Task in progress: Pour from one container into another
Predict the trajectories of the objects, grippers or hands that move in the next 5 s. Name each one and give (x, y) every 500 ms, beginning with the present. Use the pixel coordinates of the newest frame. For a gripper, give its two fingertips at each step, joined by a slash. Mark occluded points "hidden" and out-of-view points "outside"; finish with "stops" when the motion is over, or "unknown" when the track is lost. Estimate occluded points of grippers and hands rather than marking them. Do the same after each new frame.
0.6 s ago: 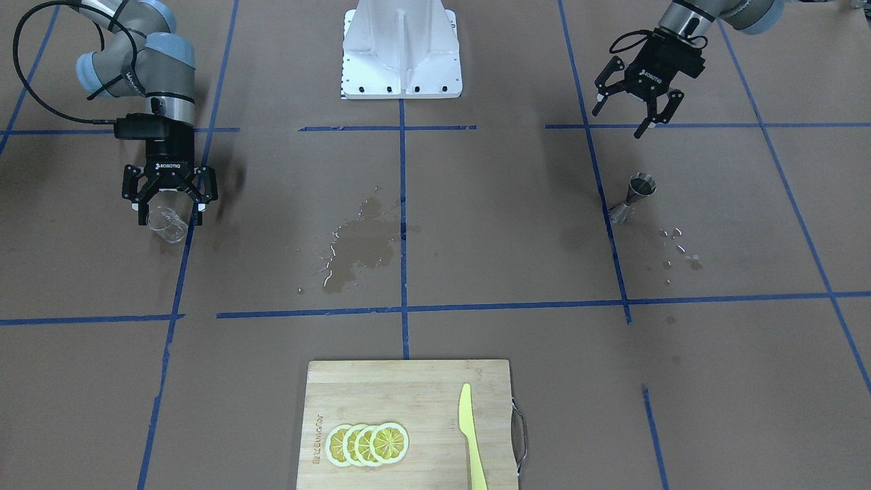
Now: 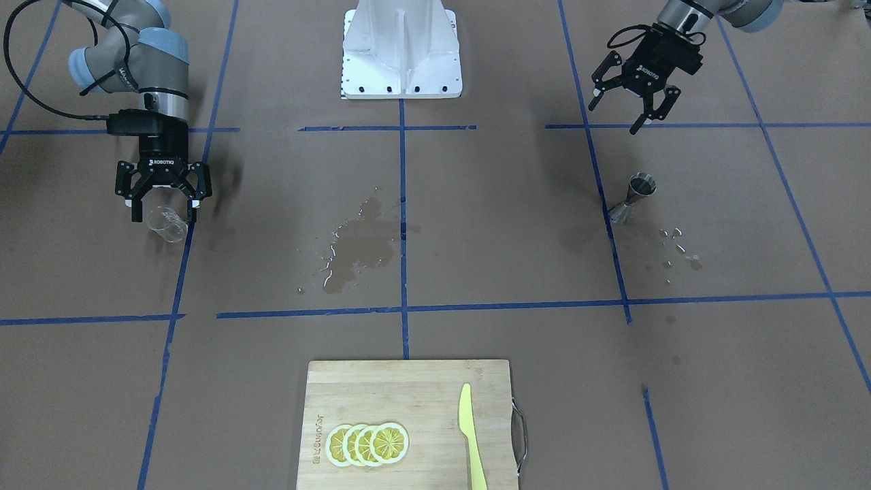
robot's left gripper: (629, 133)/(591, 111) (619, 120)/(581, 96) (617, 112)/(578, 87) (629, 109)/(586, 85) (694, 132)/(635, 110) (767, 168)/(698, 146) outside/(835, 201) outside outside outside outside
robot's right gripper: (189, 224)/(139, 223) (202, 199)/(153, 201) (186, 158)/(138, 162) (179, 113)/(131, 120) (155, 94)/(103, 98) (97, 94)/(36, 101) outside outside outside outside outside

